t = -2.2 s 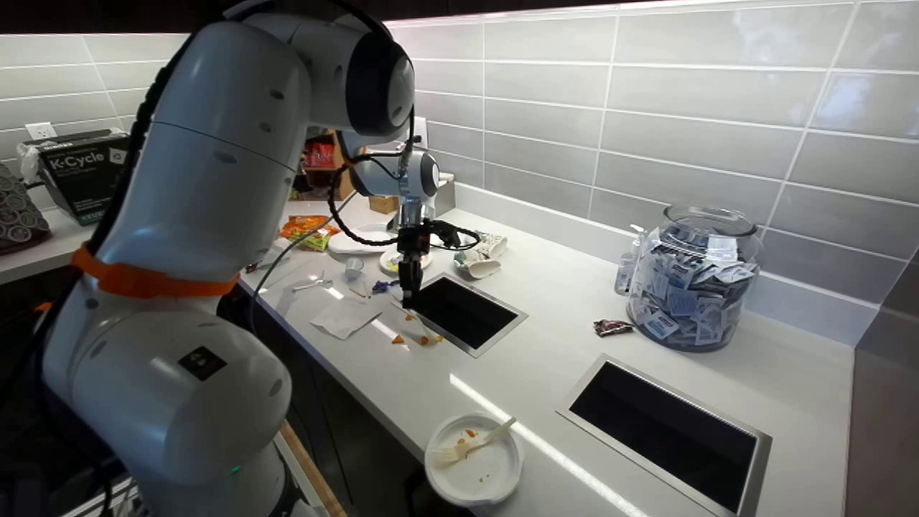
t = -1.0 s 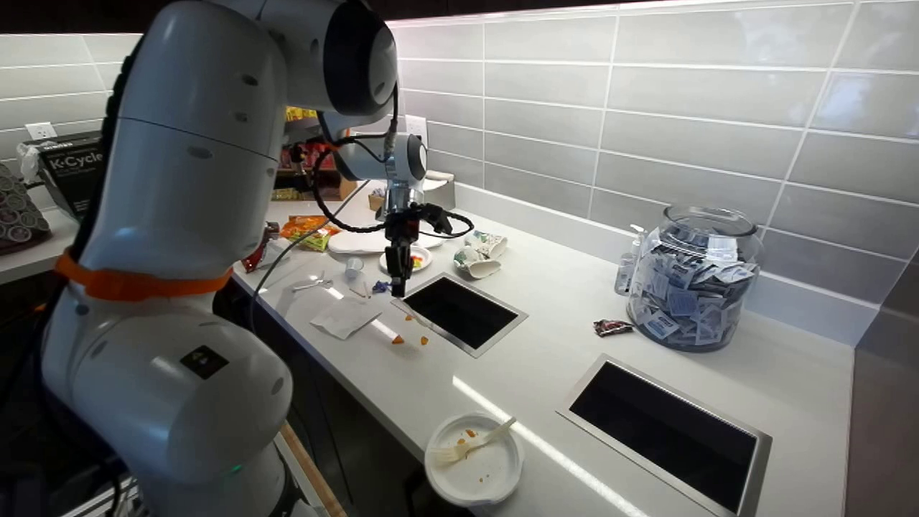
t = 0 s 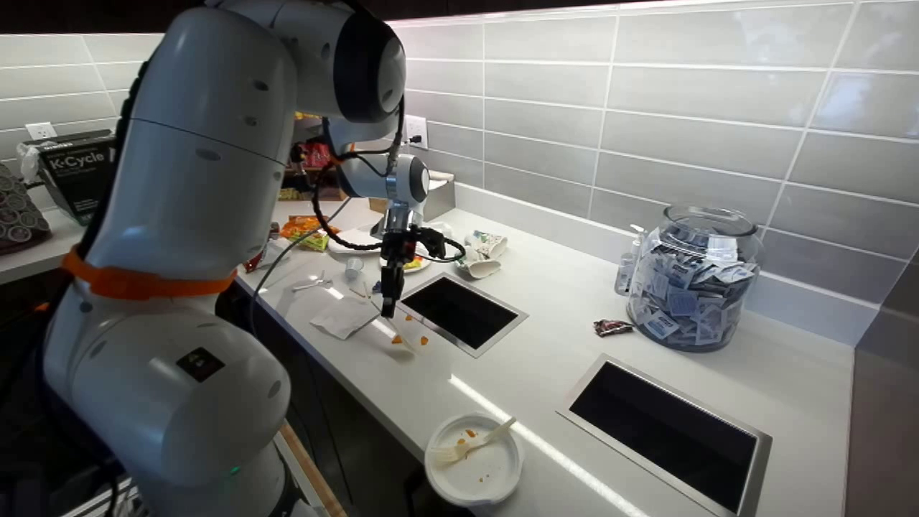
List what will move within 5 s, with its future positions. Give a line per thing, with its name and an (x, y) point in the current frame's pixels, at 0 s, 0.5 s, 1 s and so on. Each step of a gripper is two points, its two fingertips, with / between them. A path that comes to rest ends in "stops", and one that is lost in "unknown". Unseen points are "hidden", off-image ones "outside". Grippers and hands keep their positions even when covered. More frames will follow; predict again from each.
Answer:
cream plastic spoon: (401, 340) (403, 340) (407, 335) (411, 328) (412, 322) (412, 318) (411, 314) (410, 309) (401, 306) (389, 309) (382, 322)
small orange chip piece: (424, 340) (424, 340) (424, 340) (427, 335) (428, 328) (427, 323) (432, 314) (435, 309) hidden hidden hidden
gripper: (390, 317)/(389, 317) (392, 318)/(391, 318) (396, 313)/(395, 313) (401, 307)/(400, 307) (403, 303)/(402, 303) (403, 297)/(402, 297) (402, 291)/(401, 292) (401, 287)/(399, 288) (389, 286)/(388, 287) (377, 288)/(376, 288) (372, 302)/(371, 302)

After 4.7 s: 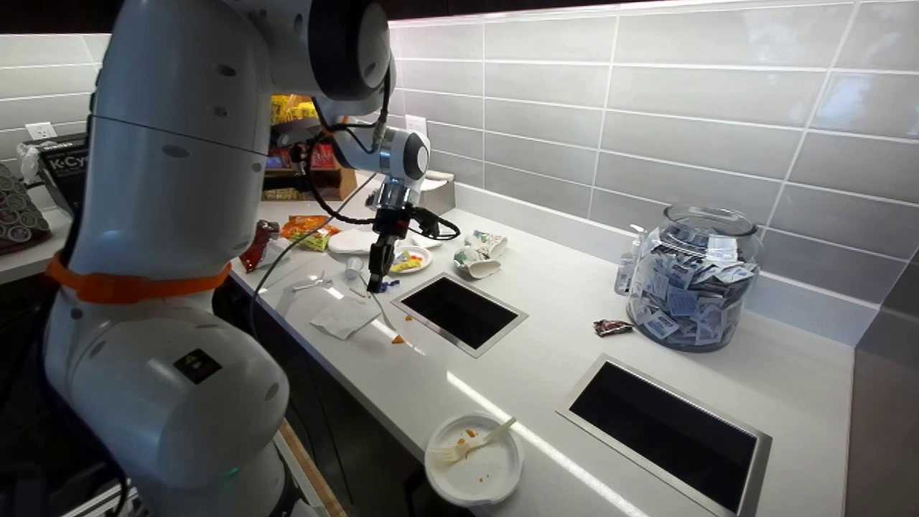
cream plastic spoon: (386, 313) (380, 326) (378, 333) (383, 331) (389, 328) (396, 325) (403, 322) (407, 317) (408, 314) (407, 310) (402, 309)
triangular orange chip piece: (398, 339) (398, 339) (398, 339) (401, 337) (405, 335) (412, 331) (420, 325) (424, 320) (426, 318) (427, 316) hidden
gripper: (375, 293)/(374, 292) (371, 306)/(370, 305) (368, 311)/(367, 311) (370, 312)/(369, 311) (378, 308)/(377, 307) (388, 304)/(387, 304) (392, 303)/(391, 303) (395, 301)/(394, 301) (395, 294)/(394, 294) stops

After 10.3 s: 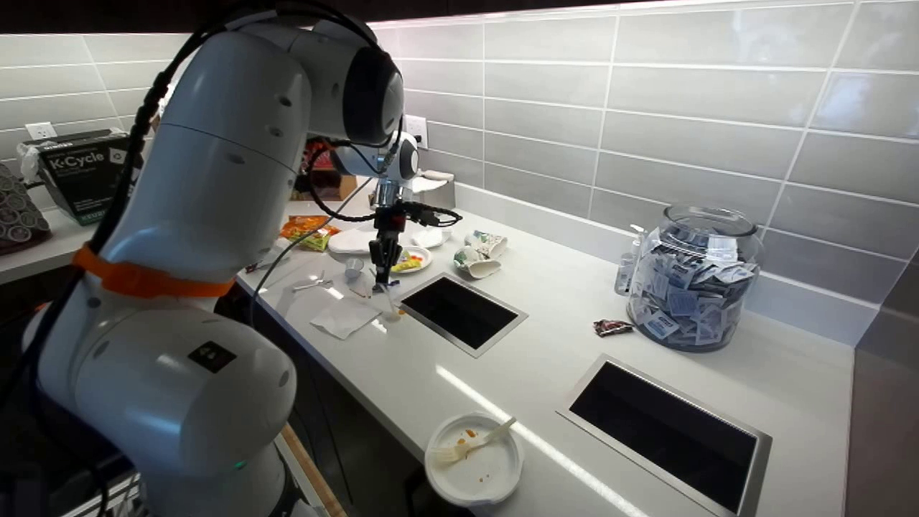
cream plastic spoon: (392, 303) (391, 300) (391, 298) (387, 296) (386, 296) (385, 297) (392, 302) (400, 311) (418, 323) (443, 343) (455, 365)
gripper: (385, 283)/(383, 283) (385, 277)/(383, 277) (386, 276)/(384, 276) (383, 275)/(381, 275) (383, 276)/(381, 276) (382, 277)/(379, 277) (386, 281)/(382, 281) (394, 289)/(390, 290) (413, 299)/(408, 300) (436, 317)/(431, 319) (445, 336)/(440, 339)

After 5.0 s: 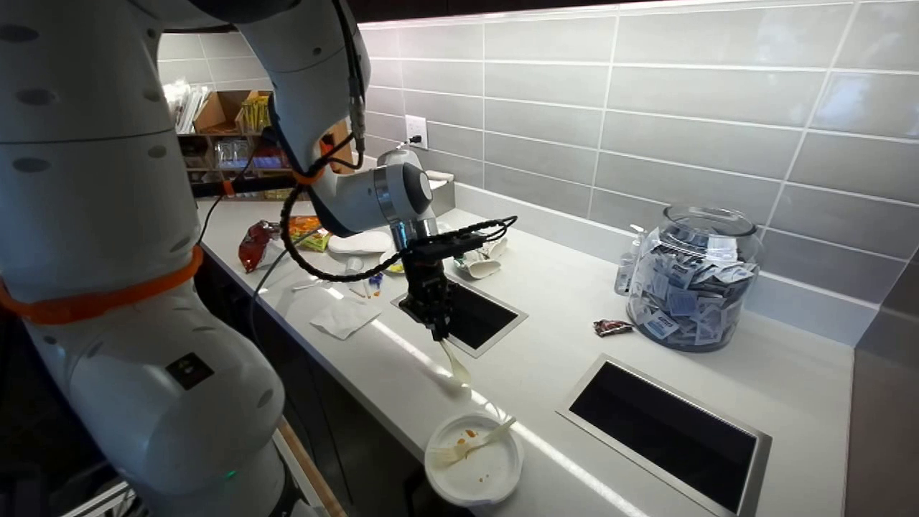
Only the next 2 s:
gripper: (445, 336)/(440, 339) (454, 343)/(440, 351) (456, 330)/(420, 343) (442, 303)/(397, 305) (435, 275)/(390, 270)

